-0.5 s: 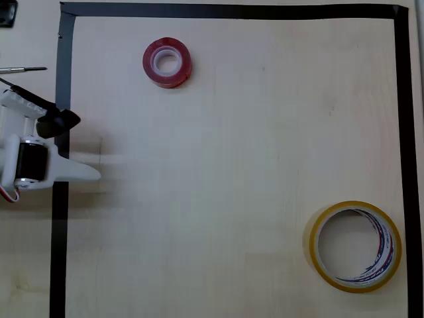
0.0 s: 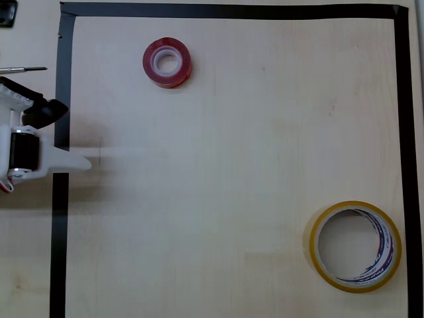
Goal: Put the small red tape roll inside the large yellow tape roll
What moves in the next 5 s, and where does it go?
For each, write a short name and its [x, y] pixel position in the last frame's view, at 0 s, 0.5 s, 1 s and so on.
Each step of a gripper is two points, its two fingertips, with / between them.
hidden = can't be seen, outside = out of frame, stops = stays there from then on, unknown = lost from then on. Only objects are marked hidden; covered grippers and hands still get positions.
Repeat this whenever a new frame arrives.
small red tape roll: [167, 62] [167, 62] [167, 62] [167, 62] [167, 62] [167, 62] [166, 63] [172, 78] [222, 134] [262, 176] [272, 182]
gripper: [90, 165]/[90, 165] [97, 140]/[97, 140] [119, 77]/[119, 77] [132, 82]/[141, 75] [142, 84]/[161, 70] [144, 80]/[162, 66] [148, 80]/[160, 70] [145, 88]/[152, 83] [206, 145]/[215, 142] [239, 182]/[248, 181] [251, 189]/[260, 188]

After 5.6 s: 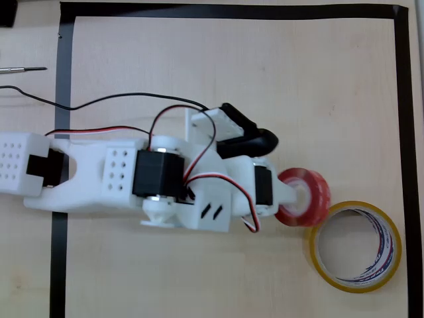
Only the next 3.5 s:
small red tape roll: [301, 197] [320, 213] [340, 228] [345, 239] [341, 245] stops
gripper: [280, 199]/[289, 198] [320, 229]/[328, 228] [336, 237]/[344, 237] [338, 246]/[352, 246] [336, 249]/[353, 250] [274, 212]/[297, 211] [157, 173]/[170, 173] [52, 161]/[52, 161]

